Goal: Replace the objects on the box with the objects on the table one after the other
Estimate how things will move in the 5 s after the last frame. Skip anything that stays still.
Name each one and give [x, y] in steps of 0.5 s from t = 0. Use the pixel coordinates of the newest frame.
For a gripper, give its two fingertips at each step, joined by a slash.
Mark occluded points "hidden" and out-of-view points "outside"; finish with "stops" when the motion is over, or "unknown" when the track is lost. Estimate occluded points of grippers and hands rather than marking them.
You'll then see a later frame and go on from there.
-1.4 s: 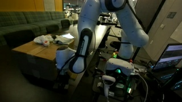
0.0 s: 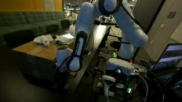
black rectangular eraser: [61, 86] [61, 86] [61, 86] [61, 86] [61, 86] [61, 85] [62, 81] [62, 76] [61, 63] [56, 46] [50, 43]
gripper: [65, 82]/[62, 89] [66, 82]/[63, 89] [66, 83]/[63, 90] [66, 84]/[63, 91] [65, 85]/[63, 91] [65, 86]/[63, 90] [65, 85]/[63, 89] [68, 78]/[67, 82] [66, 61]/[64, 65] [63, 44]/[60, 46] [56, 41]/[52, 44]

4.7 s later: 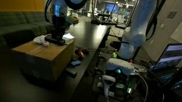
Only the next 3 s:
black rectangular eraser: [55, 41] [49, 44] [48, 50] stops
gripper: [60, 41]/[57, 44] [54, 44]/[50, 47] [53, 49]/[50, 53] [52, 49]/[48, 53] [51, 46]/[44, 51] [52, 39]/[44, 43] [63, 33]/[56, 36]

